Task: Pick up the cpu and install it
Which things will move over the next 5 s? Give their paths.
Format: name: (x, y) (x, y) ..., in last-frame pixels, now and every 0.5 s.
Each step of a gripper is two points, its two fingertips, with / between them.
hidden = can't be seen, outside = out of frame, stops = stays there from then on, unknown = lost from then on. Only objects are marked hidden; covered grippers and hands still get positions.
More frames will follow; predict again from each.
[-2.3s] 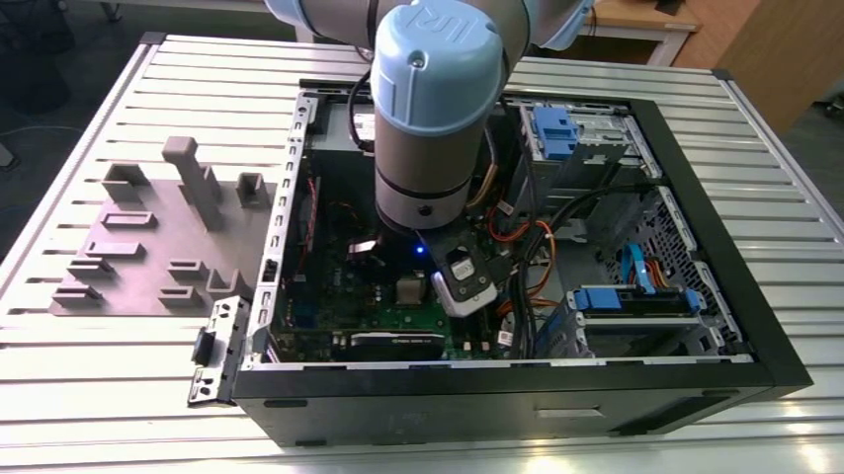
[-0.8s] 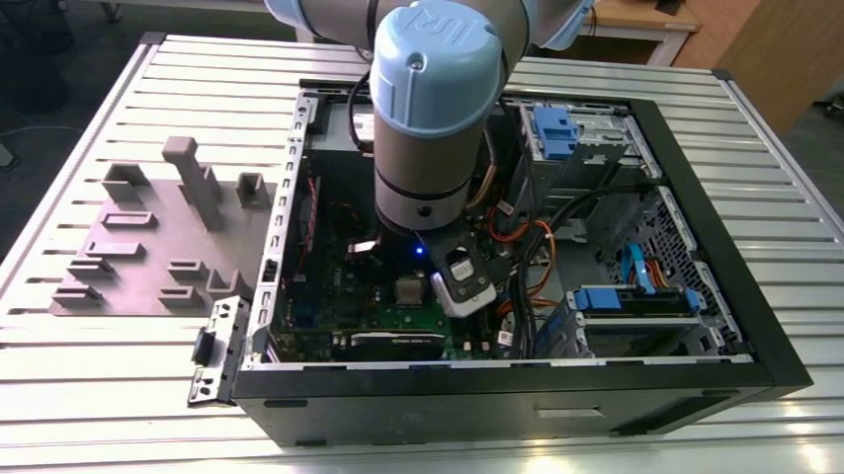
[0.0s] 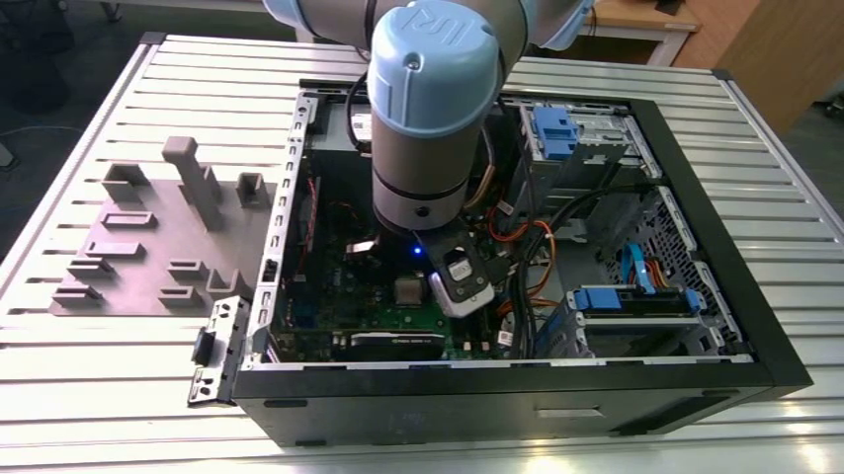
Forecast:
gripper: (431, 297)/(397, 298) (431, 297)/(396, 298) (431, 297)/(396, 298) (434, 297)/(393, 298) (434, 296)/(393, 297) (434, 295)/(393, 296) (432, 294)/(395, 295) (425, 294)/(402, 295) (417, 294)/(410, 294) stops

